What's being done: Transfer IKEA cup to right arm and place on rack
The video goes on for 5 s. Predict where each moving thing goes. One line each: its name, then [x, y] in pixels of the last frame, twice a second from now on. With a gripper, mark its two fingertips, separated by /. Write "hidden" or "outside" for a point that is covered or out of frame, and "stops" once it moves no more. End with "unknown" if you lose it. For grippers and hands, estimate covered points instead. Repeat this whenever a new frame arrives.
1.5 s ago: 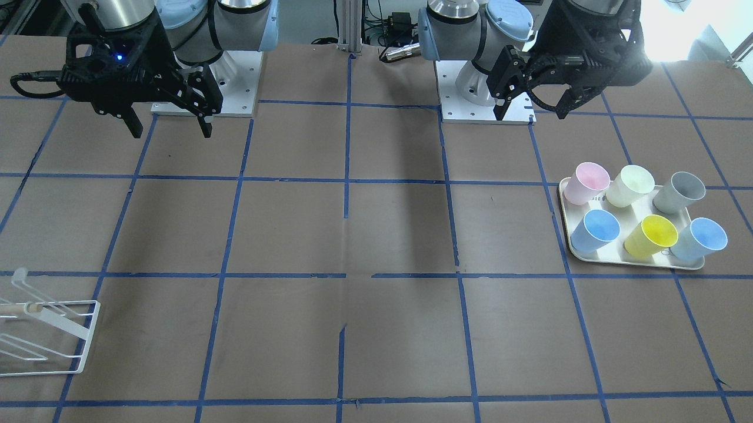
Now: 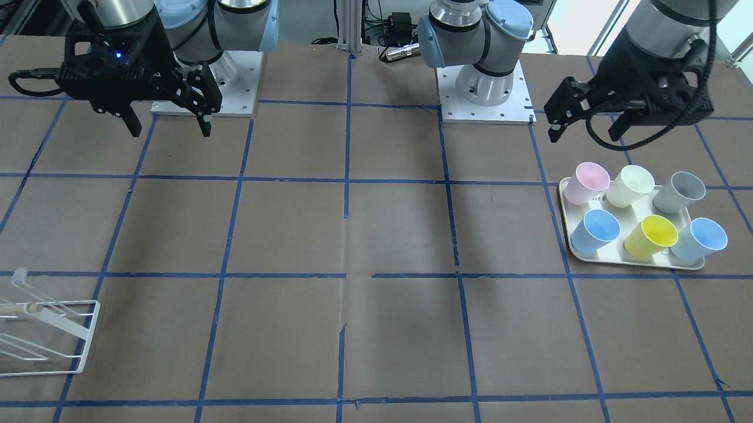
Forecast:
light blue plastic cup: [699, 240] [699, 240] [699, 240] [699, 240] [699, 240] [699, 240] [699, 239] [699, 239] [706, 230] [724, 212] [655, 185]
robot's left gripper: [607, 137]/[551, 138] [675, 151]/[623, 148] [739, 178]/[692, 169] outside/[726, 198] outside/[732, 227] outside/[718, 231] [744, 241]/[708, 231] [723, 239]/[707, 234] [716, 233]/[715, 232] [750, 216]/[749, 216] [709, 188]/[707, 187]
robot's right gripper: [203, 132]/[139, 133] [202, 131]/[138, 131] [202, 130]/[138, 130] [202, 131]/[138, 131] [203, 131]/[139, 131] [203, 132]/[139, 132] [202, 134]/[139, 134] [201, 133]/[138, 133] [201, 132]/[138, 131] [190, 125]/[127, 126] [179, 89]/[126, 92]

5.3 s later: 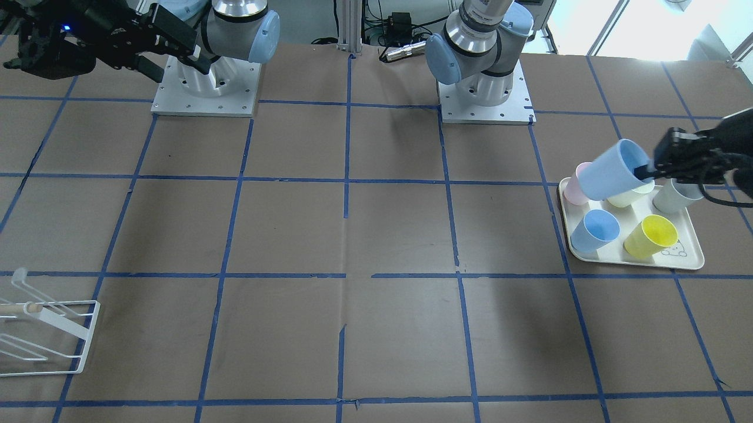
light blue plastic cup: [613, 170] [505, 141] [402, 113] [360, 94] [323, 77] [322, 74] [320, 71] [320, 71] [316, 72] [309, 73] [289, 78]
robot's left gripper: [637, 176]/[636, 176] [498, 147]/[498, 146] [411, 126]/[411, 124] [362, 115]/[362, 114] [330, 93]/[330, 92] [327, 87]/[327, 85] [326, 88]/[326, 87] [326, 89]/[326, 88] [326, 90]/[326, 88] [325, 90]/[326, 87] [337, 104]/[343, 69]
robot's right gripper: [204, 69]/[161, 77] [250, 44]/[220, 57] [270, 33]/[253, 54] [277, 42]/[269, 47] [276, 88]/[270, 72] [278, 98]/[272, 80] [291, 96]/[284, 79] [315, 86]/[303, 71] [315, 87]/[305, 75] [308, 88]/[299, 77] [280, 91]/[273, 81]

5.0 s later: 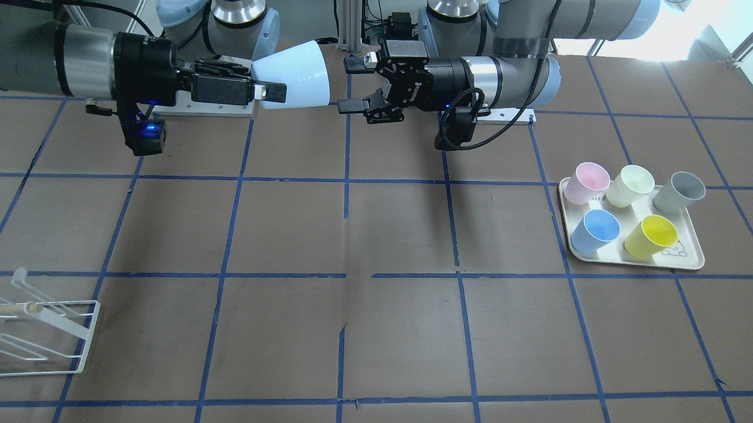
light blue plastic cup: [293, 76] [219, 112] [144, 149] [66, 183] [26, 218] [9, 247] [11, 264] [21, 275] [29, 282] [36, 284] [38, 283]
robot's left gripper: [335, 103]/[341, 69] [379, 123]/[377, 92] [435, 173]/[411, 159] [523, 207]/[478, 204] [535, 182]/[481, 182] [548, 146]/[489, 146] [577, 147]/[515, 149] [576, 147]/[517, 150] [566, 143]/[507, 143] [560, 157]/[503, 157] [571, 178]/[513, 180]
robot's right gripper: [283, 91]/[276, 81] [222, 112]/[208, 108] [151, 150]/[121, 145] [70, 186]/[29, 177] [17, 221]/outside outside outside [13, 279]/outside [26, 280]/outside [34, 241]/outside [87, 175]/[27, 168]

